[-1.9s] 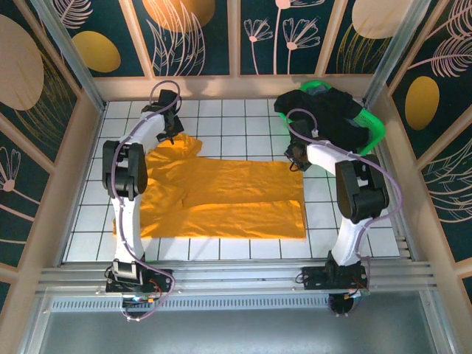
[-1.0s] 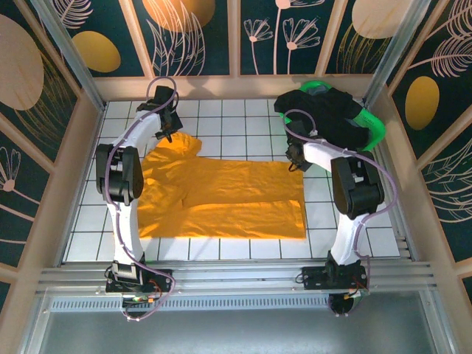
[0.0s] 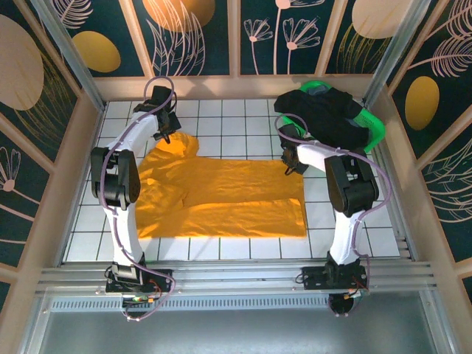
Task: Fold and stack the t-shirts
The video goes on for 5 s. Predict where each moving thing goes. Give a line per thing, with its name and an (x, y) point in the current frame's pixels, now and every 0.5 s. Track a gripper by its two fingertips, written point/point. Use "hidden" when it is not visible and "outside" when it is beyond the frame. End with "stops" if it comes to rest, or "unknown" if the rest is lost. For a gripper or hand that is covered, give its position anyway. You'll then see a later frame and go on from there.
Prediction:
orange t-shirt: (207, 194) (207, 194) (207, 194) (210, 199) (212, 205) (212, 209) stops
robot's left gripper: (168, 130)/(168, 130) (168, 129)/(168, 129) (168, 131)/(168, 131) (159, 152)/(159, 152) (135, 165)/(135, 165) (134, 208)/(134, 208) (136, 229)/(136, 229) (137, 225)/(137, 225) (142, 223)/(142, 223) (147, 225)/(147, 225) (151, 230)/(157, 224)
robot's right gripper: (294, 161)/(300, 166) (296, 161)/(304, 166) (297, 162)/(299, 163) (294, 162)/(294, 162) (295, 164)/(295, 164) (296, 190)/(296, 190) (298, 200)/(305, 203) (297, 203)/(299, 203) (294, 202)/(295, 202) (295, 196)/(296, 196) (295, 195)/(297, 196)

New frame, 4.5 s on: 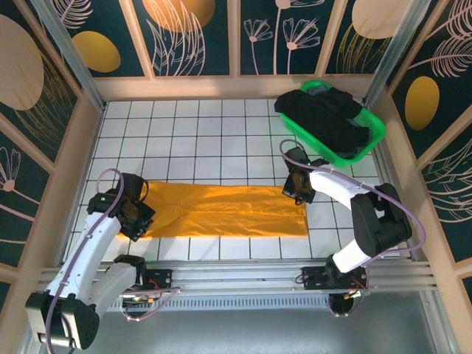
orange t-shirt: (212, 211) (212, 211) (212, 211) (210, 202) (207, 187) (205, 181) stops
robot's left gripper: (147, 226)/(147, 226) (150, 230)/(157, 223) (150, 181)/(155, 175) (134, 187)/(136, 184) (122, 165)/(128, 158) (154, 178)/(162, 172) (161, 183)/(169, 177) (170, 179)/(171, 179) (183, 193)/(185, 192) (179, 191)/(187, 185) (133, 193)/(142, 185)
robot's right gripper: (295, 196)/(296, 196) (295, 195)/(297, 196) (284, 190)/(287, 192) (283, 183)/(285, 184) (271, 153)/(276, 155) (249, 150)/(258, 152) (242, 160)/(252, 163) (243, 160)/(252, 163) (243, 160)/(253, 163) (245, 163)/(254, 166) (245, 165)/(254, 167)

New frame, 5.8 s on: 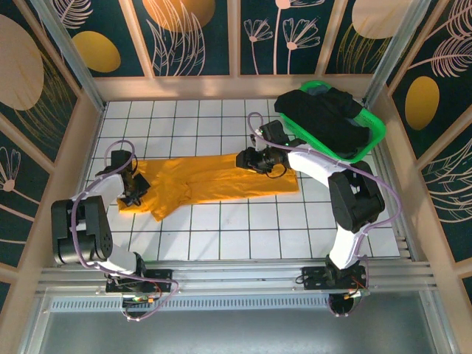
orange t-shirt: (205, 181) (205, 181) (205, 181) (205, 181) (205, 181) (205, 181) (205, 181) (205, 181) (205, 181) (217, 172) (231, 169)
robot's left gripper: (141, 193)/(141, 193) (135, 173)/(135, 173) (134, 173)/(134, 173) (126, 178)/(135, 172) (169, 185)/(177, 180) (179, 186)/(186, 181) (182, 193)/(190, 189) (189, 194)/(197, 190) (170, 183)/(174, 179) (161, 175)/(165, 170) (209, 132)/(213, 128)
robot's right gripper: (237, 165)/(245, 168) (237, 163)/(246, 166) (239, 163)/(247, 165) (242, 165)/(250, 168) (239, 165)/(248, 168) (239, 165)/(248, 168) (239, 165)/(248, 168) (239, 165)/(248, 168) (273, 157)/(274, 157) (281, 164)/(283, 164) (268, 214)/(270, 214)

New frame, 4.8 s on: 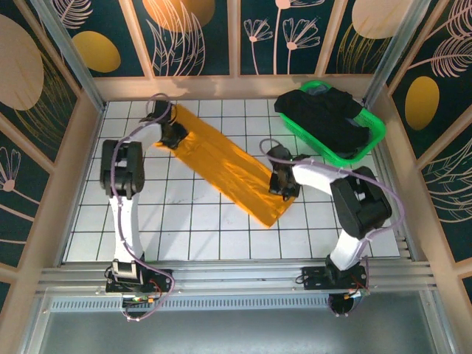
orange t-shirt: (226, 166) (238, 173) (240, 176) (240, 176) (240, 176) (240, 177) (239, 179) (238, 181) (237, 183) (237, 165) (236, 159)
robot's left gripper: (180, 142)/(184, 137) (230, 128)/(236, 123) (211, 128)/(221, 122) (195, 221)/(207, 217) (211, 242)/(221, 239) (216, 244)/(226, 242) (209, 242)/(220, 240) (218, 243)/(218, 243) (217, 250)/(217, 250) (218, 207)/(218, 207) (216, 179)/(216, 179)
robot's right gripper: (280, 194)/(282, 194) (248, 225)/(253, 226) (262, 226)/(275, 229) (269, 242)/(275, 243) (261, 241)/(261, 241) (259, 240)/(259, 240) (259, 241)/(259, 241) (259, 242)/(259, 242) (258, 250)/(258, 250) (255, 207)/(255, 207) (255, 176)/(255, 176)

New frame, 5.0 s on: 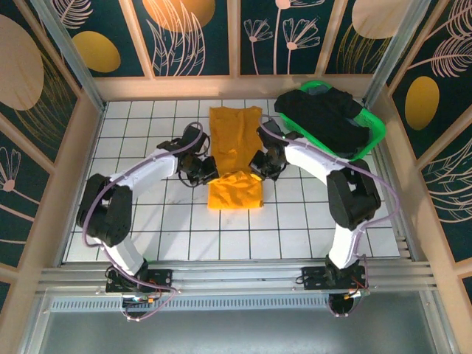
orange t-shirt: (236, 159) (236, 154) (235, 152) (236, 151) (236, 151) (236, 151) (236, 145) (224, 163) (220, 164) (219, 155) (219, 153)
robot's left gripper: (216, 179)/(216, 179) (217, 159)/(217, 159) (217, 154)/(217, 154) (206, 154)/(217, 148) (204, 197)/(214, 189) (212, 196)/(219, 190) (217, 178)/(217, 178) (208, 203)/(208, 203) (198, 184)/(198, 184) (195, 146)/(195, 146) (185, 132)/(194, 121)
robot's right gripper: (255, 176)/(255, 176) (255, 159)/(255, 159) (257, 157)/(257, 157) (254, 147)/(265, 154) (253, 182)/(266, 188) (255, 192)/(262, 195) (256, 182)/(256, 182) (252, 197)/(252, 197) (243, 175)/(243, 175) (239, 143)/(239, 143) (242, 115)/(254, 127)

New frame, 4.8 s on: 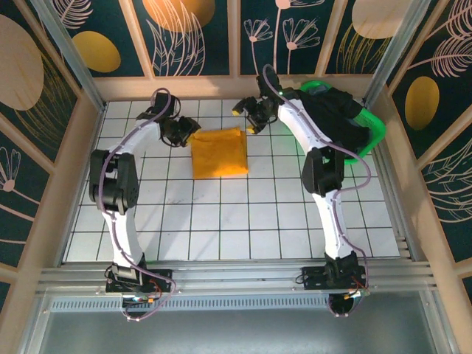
orange t-shirt: (219, 153) (219, 153) (219, 153) (219, 153) (181, 141) (142, 129) (134, 126) stops
robot's left gripper: (192, 139)/(198, 131) (196, 167)/(204, 155) (229, 183)/(231, 165) (238, 174)/(238, 162) (212, 155)/(212, 155) (152, 142)/(152, 142) (140, 147)/(149, 126) (104, 143)/(119, 120) (111, 189)/(134, 175) (117, 167)/(142, 158) (120, 165)/(146, 159)
robot's right gripper: (236, 115)/(247, 128) (246, 140)/(255, 147) (252, 152)/(262, 159) (257, 152)/(266, 159) (259, 150)/(268, 158) (257, 146)/(266, 154) (245, 126)/(259, 140) (298, 86)/(315, 104) (330, 161)/(355, 172) (323, 157)/(348, 164) (325, 158)/(350, 165)

